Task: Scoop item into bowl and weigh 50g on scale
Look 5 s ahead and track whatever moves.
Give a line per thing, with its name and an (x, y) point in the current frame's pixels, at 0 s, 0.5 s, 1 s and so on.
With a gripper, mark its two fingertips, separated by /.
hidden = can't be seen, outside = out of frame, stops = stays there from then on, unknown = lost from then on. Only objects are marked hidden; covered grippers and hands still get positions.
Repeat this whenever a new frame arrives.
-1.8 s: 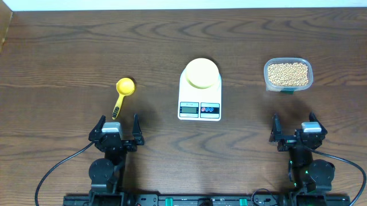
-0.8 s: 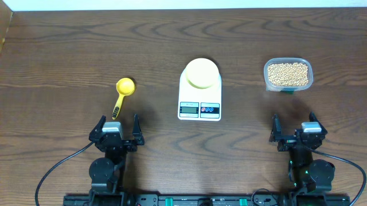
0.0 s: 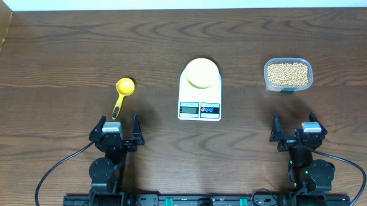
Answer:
robot's left gripper: (106, 116)/(136, 116) (106, 116)/(136, 116) (106, 116)/(136, 116) (106, 116)/(136, 116) (106, 116)/(136, 116) (106, 116)/(136, 116) (106, 116)/(136, 116) (106, 116)/(136, 116) (106, 116)/(136, 116) (104, 115)/(134, 115) (97, 116)/(128, 113)

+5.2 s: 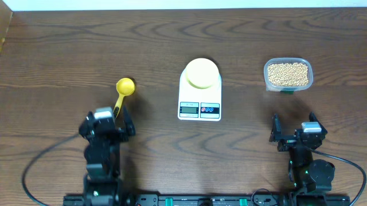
yellow measuring scoop: (123, 95) (123, 95) (123, 95) (123, 95) (122, 92) (121, 86) (112, 59) (113, 50) (123, 48) (123, 48) (126, 47)
robot's left gripper: (93, 110)/(124, 107) (96, 76)/(127, 76) (94, 74)/(119, 72) (101, 79)/(118, 77) (110, 86)/(124, 84) (118, 85)/(119, 85) (103, 52)/(104, 52) (103, 49)/(103, 48) (118, 51)/(118, 50) (118, 51)/(118, 50) (123, 50)/(123, 49)
robot's right gripper: (275, 115)/(308, 114) (275, 115)/(308, 114) (275, 115)/(308, 114) (275, 115)/(308, 114) (275, 115)/(308, 114) (275, 115)/(308, 114) (275, 115)/(308, 114) (279, 114)/(313, 114) (278, 113)/(313, 112) (272, 107)/(306, 100) (255, 69)/(283, 51)

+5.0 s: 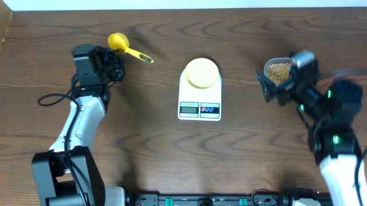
yellow measuring scoop: (126, 47) (144, 40) (161, 36) (177, 35) (186, 36) (191, 38) (200, 40) (204, 40) (204, 41) (205, 41) (216, 39)
robot's left gripper: (123, 50)/(123, 49) (137, 45)/(136, 44) (162, 41)/(162, 40) (173, 40)/(172, 39) (179, 42)/(179, 41) (184, 44)/(184, 43) (196, 45)/(196, 44) (197, 45)/(197, 44) (198, 45)/(198, 44) (198, 45)/(198, 44) (193, 56)/(194, 45)
robot's right gripper: (255, 69)/(283, 51) (231, 53)/(247, 31) (227, 52)/(238, 38) (197, 55)/(206, 49) (207, 48)/(217, 44) (210, 49)/(221, 44) (209, 50)/(216, 46) (210, 49)/(213, 48) (211, 49)/(212, 48) (211, 48)/(211, 48) (223, 44)/(223, 44)

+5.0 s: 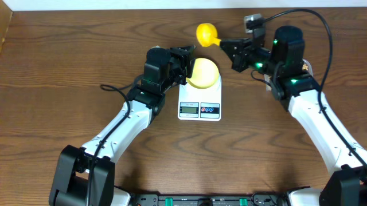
yellow measuring scoop: (216, 39) (222, 44) (225, 48) (221, 48) (216, 50) (215, 53) (214, 56) (214, 57) (213, 57) (213, 57) (225, 49)
robot's left gripper: (193, 56)/(194, 45) (179, 55)/(201, 48) (178, 47)/(199, 40) (190, 48)/(204, 46) (193, 48)/(208, 50) (199, 46)/(200, 46) (199, 47)/(200, 47) (198, 49)/(198, 49) (198, 48)/(199, 48) (198, 48)/(199, 49) (180, 45)/(192, 47)
robot's right gripper: (223, 44)/(223, 44) (239, 47)/(239, 47) (229, 52)/(229, 52) (227, 51)/(227, 51) (223, 54)/(223, 54) (222, 57)/(222, 57) (219, 59)/(225, 54) (221, 62)/(227, 57) (218, 62)/(222, 58) (219, 60)/(219, 60) (235, 50)/(235, 50)

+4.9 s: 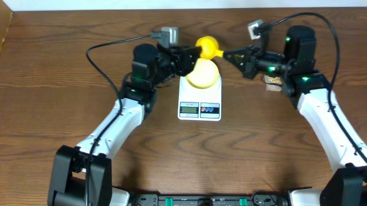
yellow measuring scoop: (218, 51) (251, 37) (253, 39) (255, 40) stops
robot's left gripper: (187, 45)/(199, 48) (168, 68)/(187, 70) (173, 93)/(199, 99) (192, 108)/(193, 109) (196, 105)/(197, 106) (198, 103)/(199, 104) (201, 106)/(202, 107) (204, 105)/(205, 106) stops
robot's right gripper: (226, 54)/(226, 54) (256, 41)/(256, 41) (258, 43)/(258, 43) stops

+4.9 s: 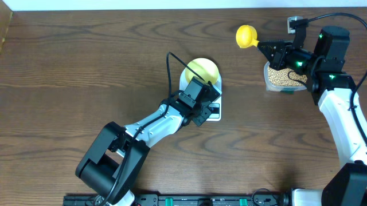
yellow measuring scoop: (255, 41) (255, 41) (255, 41) (255, 41) (255, 41) (255, 41) (256, 42) (256, 42) (257, 43) (263, 44) (269, 43)
robot's left gripper: (204, 107)/(205, 108) (206, 107)/(206, 108) (205, 109)/(205, 109) (208, 99)/(208, 100) (209, 92)/(210, 93) (208, 97)/(209, 98) (208, 98)/(209, 99) (206, 104)/(207, 105) (204, 104)/(204, 104) (202, 106)/(203, 106) (201, 106)/(202, 106)
robot's right gripper: (259, 45)/(259, 45) (259, 45)/(259, 45) (259, 45)/(259, 45) (259, 45)/(259, 45) (259, 45)/(259, 45) (259, 45)/(259, 45) (259, 45)/(259, 45) (259, 46)/(259, 46) (260, 48)/(260, 48) (268, 46)/(268, 46) (272, 46)/(272, 46)

